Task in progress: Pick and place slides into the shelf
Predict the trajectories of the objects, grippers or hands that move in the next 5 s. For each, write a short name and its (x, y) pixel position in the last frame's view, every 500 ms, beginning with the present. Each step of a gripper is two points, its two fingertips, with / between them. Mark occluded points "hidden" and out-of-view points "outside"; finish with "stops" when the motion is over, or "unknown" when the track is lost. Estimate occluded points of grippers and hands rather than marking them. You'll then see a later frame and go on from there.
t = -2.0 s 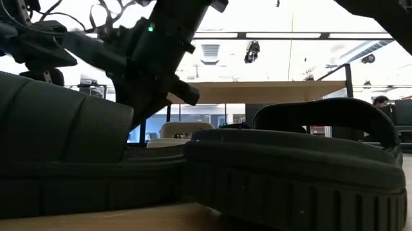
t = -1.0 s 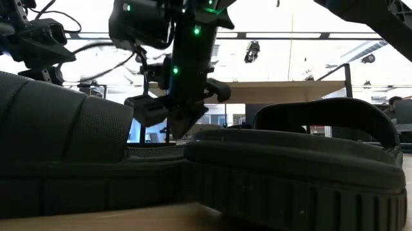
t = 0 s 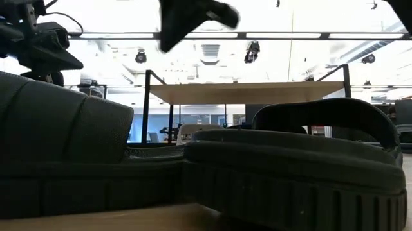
robot's left gripper: (79, 75)/(79, 75) (74, 8)/(74, 8) (62, 25)/(62, 25) (127, 73)/(127, 73) (170, 119)/(170, 119) (155, 90)/(155, 90) (135, 81)/(135, 81) (86, 21)/(86, 21) outside outside outside
robot's right gripper: (165, 53)/(165, 53) (171, 13)/(171, 13) outside outside outside outside outside outside outside outside outside

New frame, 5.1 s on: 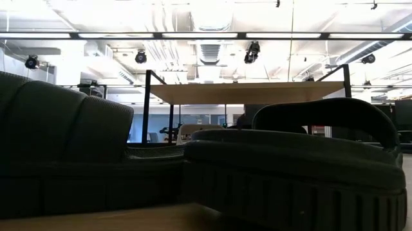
white slide sandal: hidden hidden hidden (55, 84) (88, 84) (136, 98) (156, 114) (158, 135) (160, 141) stops
white slide sandal: (201, 141) (201, 141) (201, 141) (201, 141) (201, 141) (210, 141) (217, 141) stops
robot's left gripper: outside outside outside (86, 90)/(86, 90) (139, 105)/(139, 105) (162, 122)/(162, 122) (171, 124)/(171, 125) (162, 127)/(165, 133) (153, 84)/(155, 80) (115, 81)/(116, 79) (97, 138)/(98, 137)
robot's right gripper: outside (315, 5)/(318, 13) outside outside outside outside outside outside outside outside outside

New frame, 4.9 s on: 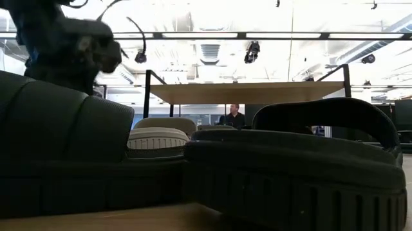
white slide sandal: (160, 141) (160, 141) (172, 141) (184, 141) (184, 141) (184, 141) (184, 141) (184, 141) (184, 141) (183, 141) (176, 141)
robot's left gripper: (95, 128)/(96, 128) (130, 158)/(131, 158) (150, 147)/(150, 147) (123, 101)/(124, 100) (142, 100)/(142, 99) (141, 106)/(141, 105) (159, 110)/(160, 109) stops
robot's right gripper: outside (282, 11)/(282, 12) (283, 14)/(283, 14) (272, 12)/(273, 13) outside (221, 10)/(222, 10) (219, 53)/(220, 54) (197, 112)/(198, 113) (194, 157)/(195, 157) (181, 145)/(181, 145) (159, 135)/(159, 135)

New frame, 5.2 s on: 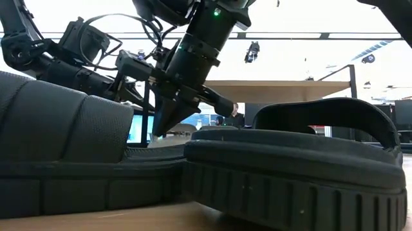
white slide sandal: (174, 141) (174, 141) (174, 141) (174, 141) (174, 141) (174, 141) (175, 141) (180, 141) (186, 141) stops
white slide sandal: (221, 141) (221, 141) (221, 141) (221, 141) (221, 141) (221, 141) (221, 141) (225, 141) (231, 141) stops
robot's left gripper: (158, 112)/(159, 111) (159, 106)/(159, 104) (157, 105)/(158, 104) (157, 106)/(157, 105) (152, 117)/(152, 116) (134, 146)/(135, 145) (155, 143)/(156, 142) (160, 147)/(161, 146) (160, 148)/(161, 148) (150, 92)/(150, 91) (126, 19)/(125, 18)
robot's right gripper: (156, 134)/(156, 134) (154, 150)/(154, 150) (154, 157)/(155, 157) (136, 141)/(136, 141) (191, 121)/(192, 121) (163, 99)/(164, 99) (168, 94)/(168, 94) (173, 95)/(174, 95) (173, 96)/(174, 96) (208, 94)/(209, 94) (164, 116)/(165, 116)

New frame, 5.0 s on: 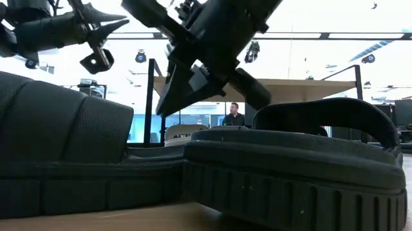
black slide sandal: (296, 167) (296, 167) (296, 167) (296, 167) (315, 167) (334, 166) (339, 161) stops
robot's left gripper: (124, 18)/(124, 16) (110, 1)/outside (110, 17)/(109, 16) (110, 17)/(110, 16) (110, 17)/(110, 16) (110, 17)/(110, 16) (110, 27)/(110, 26) (111, 28)/(110, 26) (115, 32)/(114, 31) (119, 41)/(118, 40) (119, 44)/(119, 42)
robot's right gripper: (160, 115)/(161, 115) (186, 139)/(186, 139) (185, 154)/(186, 154) (170, 143)/(171, 143) (286, 123)/(287, 123) (275, 152)/(276, 152) (246, 144)/(246, 144) (238, 136)/(238, 136) (264, 56)/(265, 56) (248, 48)/(248, 48) (256, 81)/(256, 81)

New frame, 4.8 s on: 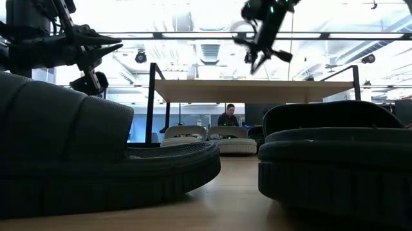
robot's left gripper: (119, 43)/(119, 42) (127, 50)/(126, 49) (128, 76)/(127, 75) (98, 126)/(98, 125) (101, 122)/(101, 121) (102, 121)/(102, 120) (109, 109)/(109, 107) (111, 109)/(111, 108) (112, 110)/(112, 109) (112, 110)/(112, 109) (114, 105)/(114, 104)
robot's right gripper: (250, 74)/(250, 74) (247, 106)/(247, 106) (252, 131)/(252, 131) (255, 129)/(255, 129) (256, 141)/(257, 142) (255, 135)/(255, 135) (256, 127)/(257, 127) (258, 135)/(258, 135) (253, 141)/(253, 141) (265, 141)/(265, 141) (246, 116)/(246, 116)

